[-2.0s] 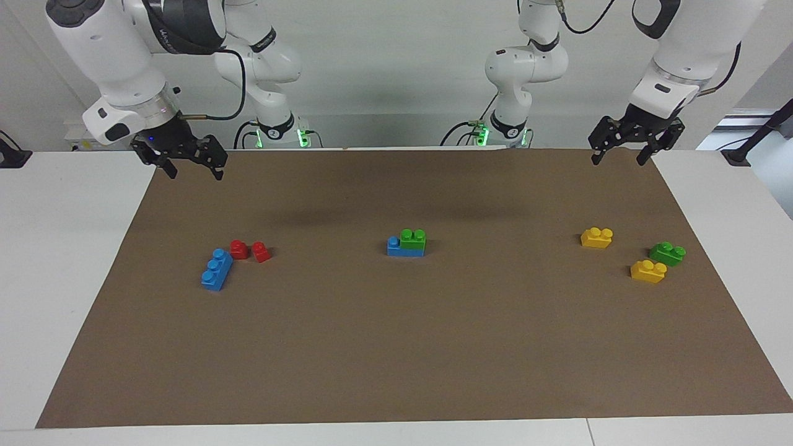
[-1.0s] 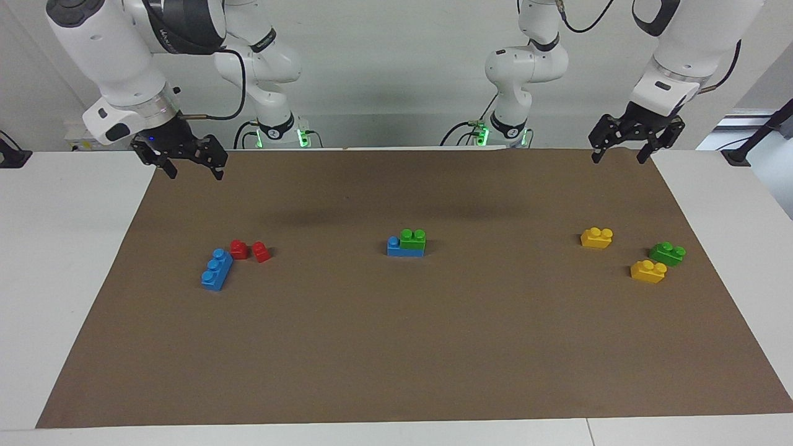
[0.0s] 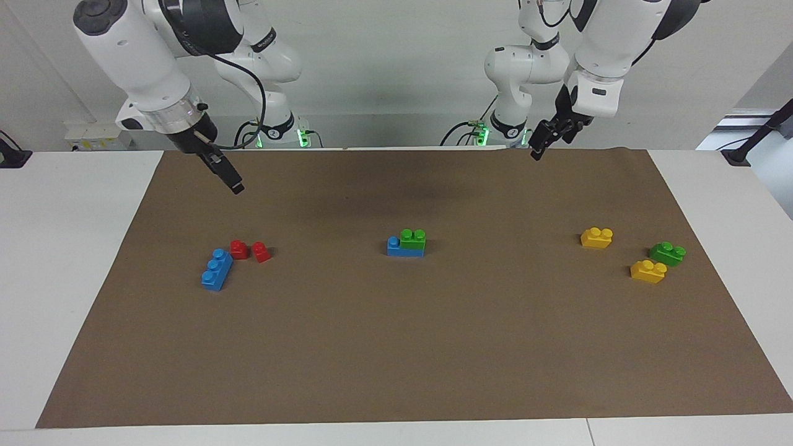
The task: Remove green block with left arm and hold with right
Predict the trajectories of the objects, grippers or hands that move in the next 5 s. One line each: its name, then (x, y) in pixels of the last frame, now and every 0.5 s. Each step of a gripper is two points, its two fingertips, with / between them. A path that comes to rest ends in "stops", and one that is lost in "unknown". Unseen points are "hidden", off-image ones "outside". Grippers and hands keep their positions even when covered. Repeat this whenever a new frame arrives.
robot's left gripper: (537, 157)/(565, 141) (501, 168)/(512, 145) (464, 184)/(466, 158) (436, 214)/(437, 187) (426, 227)/(425, 200) (429, 236)/(425, 209) (423, 248)/(418, 221) (423, 253)/(418, 225) stops
robot's right gripper: (219, 168)/(240, 190) (271, 170)/(278, 199) (307, 190)/(306, 222) (334, 205)/(333, 234) (350, 213)/(347, 241) (368, 221)/(366, 248) (381, 225)/(378, 252) (388, 233)/(385, 258) (395, 235)/(392, 260) (397, 236)/(394, 261) (399, 244)/(397, 256)

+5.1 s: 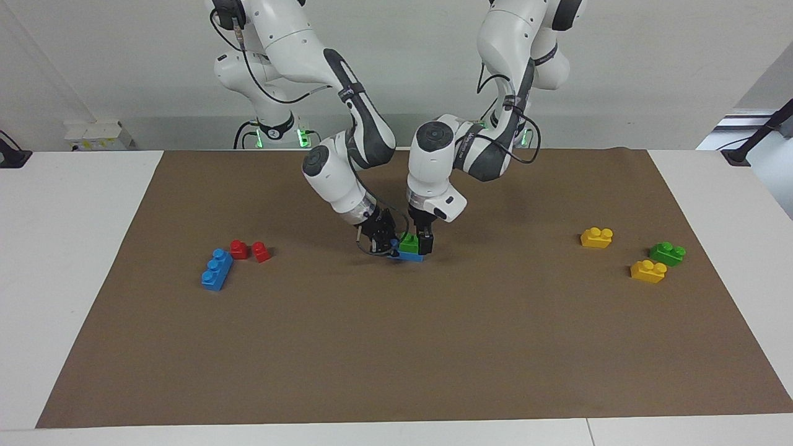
green block: (411, 243) (411, 243) (411, 243) (412, 241) (440, 231) (475, 238) (550, 249) (583, 255) (592, 266) (591, 278) (591, 279)
long blue block: (405, 251) (405, 251) (405, 251) (405, 253) (400, 254) (370, 254) (287, 268) (273, 281) (268, 285) stops
robot's left gripper: (422, 255)/(417, 228) (422, 255)/(417, 228) (420, 251)/(418, 241) (421, 250)/(419, 240) (453, 239)/(450, 228) (509, 253)/(508, 242) (563, 259)/(564, 248) (594, 264)/(597, 254) (597, 282)/(599, 272) (601, 288)/(603, 278) (600, 290)/(602, 280)
robot's right gripper: (398, 246)/(397, 256) (398, 246)/(397, 256) (398, 246)/(397, 256) (398, 246)/(397, 256) (393, 249)/(391, 259) (325, 254)/(323, 265) (274, 264)/(272, 276) (266, 278)/(264, 290) (257, 282)/(255, 294) (258, 282)/(256, 294) (256, 273)/(251, 300)

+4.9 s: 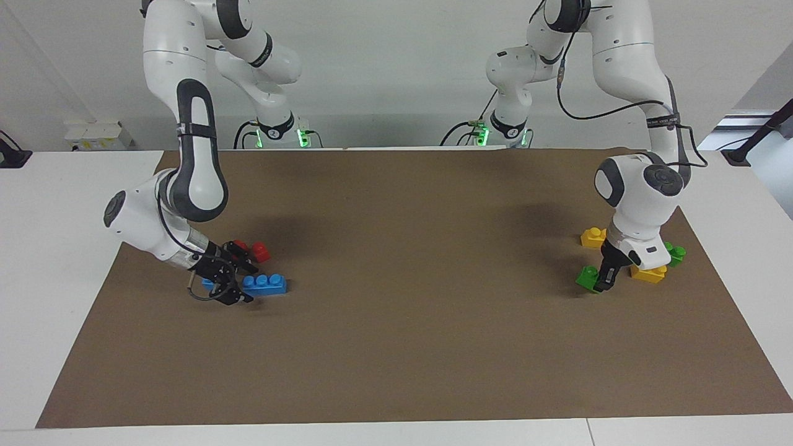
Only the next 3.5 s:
robot's left gripper: (600, 290)/(602, 280) (600, 292)/(604, 276) (611, 289)/(617, 264) (610, 270)/(625, 247) (607, 230)/(640, 218) (598, 194)/(635, 186) (598, 179)/(637, 175) (599, 172)/(640, 169)
robot's right gripper: (257, 274)/(252, 300) (253, 269)/(248, 297) (231, 240)/(233, 269) (186, 204)/(214, 219) (165, 182)/(209, 183) stops

